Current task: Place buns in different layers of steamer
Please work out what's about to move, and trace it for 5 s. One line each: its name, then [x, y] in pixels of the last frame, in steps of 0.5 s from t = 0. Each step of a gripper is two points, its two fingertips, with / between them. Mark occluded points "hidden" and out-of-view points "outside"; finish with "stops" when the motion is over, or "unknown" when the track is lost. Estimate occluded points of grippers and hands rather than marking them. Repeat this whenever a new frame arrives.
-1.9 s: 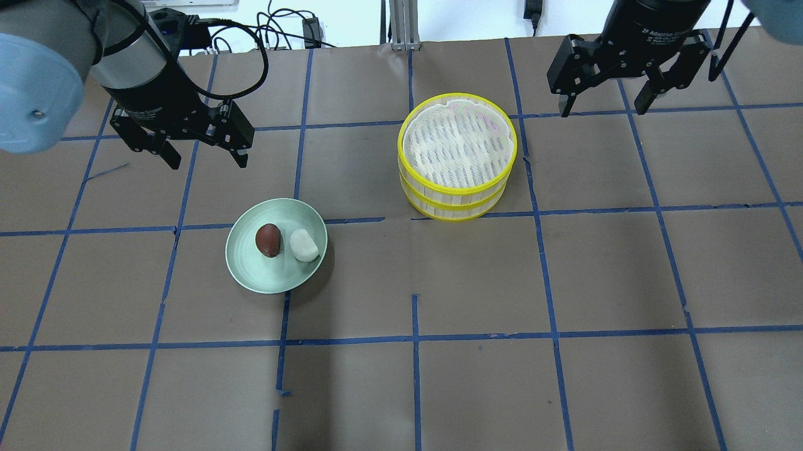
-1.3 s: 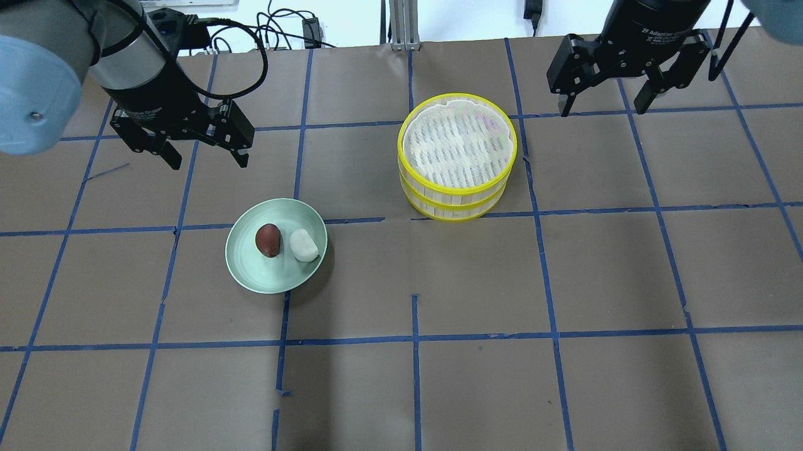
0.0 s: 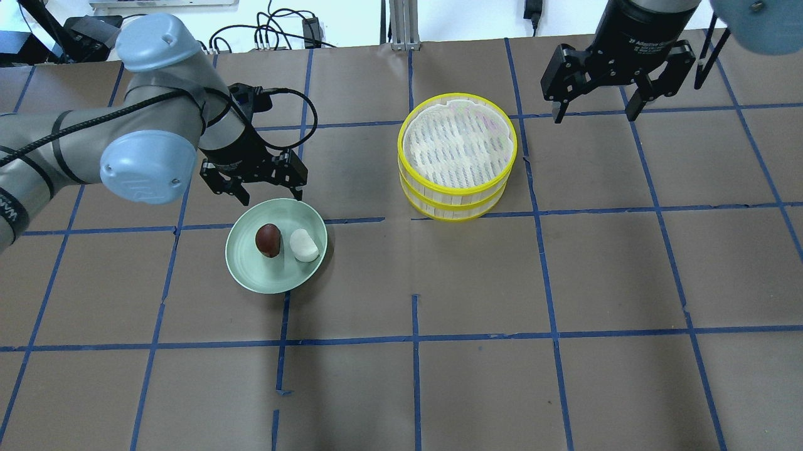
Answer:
white bun: [304, 246] [304, 246] [304, 246] [308, 248] [307, 235] [303, 209] [299, 184] [331, 158] [392, 148] [420, 139] [421, 149]
yellow-rimmed steamer layer: [457, 148] [457, 148] [457, 148] [457, 148] [466, 143] [483, 133] [500, 124] [551, 130] [575, 136] [581, 138] [584, 139]
robot's left gripper: [250, 202]/[299, 197] [283, 219]/[328, 215] [287, 234]/[331, 230] [289, 239]/[328, 236] [307, 246]/[315, 245] [303, 213]/[305, 213] [293, 178]/[295, 178] [323, 150]/[326, 150] [393, 141]/[395, 140] [422, 128]/[424, 127] [416, 133]/[434, 124]
robot's right gripper: [558, 117]/[624, 116] [539, 124]/[596, 123] [502, 129]/[552, 126] [490, 136]/[535, 134] [494, 141]/[524, 141] [509, 137]/[513, 137] [540, 120]/[545, 120] [610, 123]/[614, 123] [631, 125]/[636, 124] stops

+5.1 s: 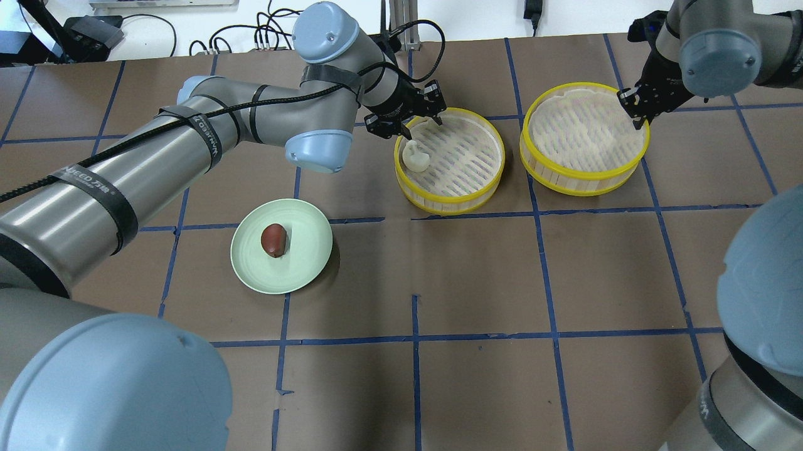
brown bun: [274, 241] [274, 241] [274, 241] [274, 241] [274, 241] [275, 241] [276, 241] [274, 221] [295, 182] [358, 139] [428, 124]
yellow-rimmed steamer layer: [585, 139] [584, 132] [526, 123] [449, 129] [442, 135] [447, 138] [452, 142] stops
robot's left gripper: [411, 134]/[438, 121] [363, 130]/[406, 118] [269, 179]/[312, 175] [251, 213]/[293, 209] [254, 220]/[294, 216] [258, 228]/[295, 224] [267, 232]/[290, 231] [274, 215]/[279, 214] [287, 173]/[290, 173] [355, 126]/[358, 125] [418, 114]/[421, 112]
robot's right gripper: [637, 125]/[642, 125] [640, 120]/[644, 120] [584, 117]/[588, 116] [505, 131]/[510, 131] [498, 138]/[503, 138] [507, 139]/[511, 139] [508, 142]/[512, 142] [498, 143]/[523, 144] [514, 114]/[566, 121] [546, 115]/[615, 124] [562, 123]/[636, 129]

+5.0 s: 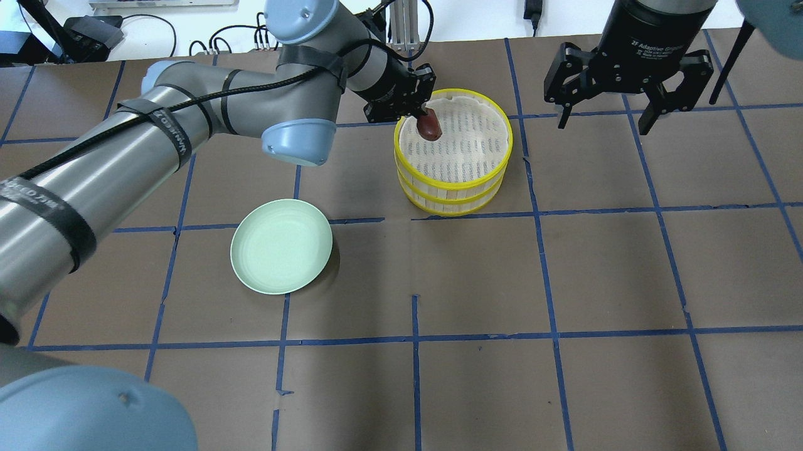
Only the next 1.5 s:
brown bun: [428, 124] [455, 125] [473, 111] [473, 111]
robot's left gripper: [418, 114]/[421, 112] [428, 117]/[450, 99] [386, 121]/[432, 105] [279, 120]/[334, 120]

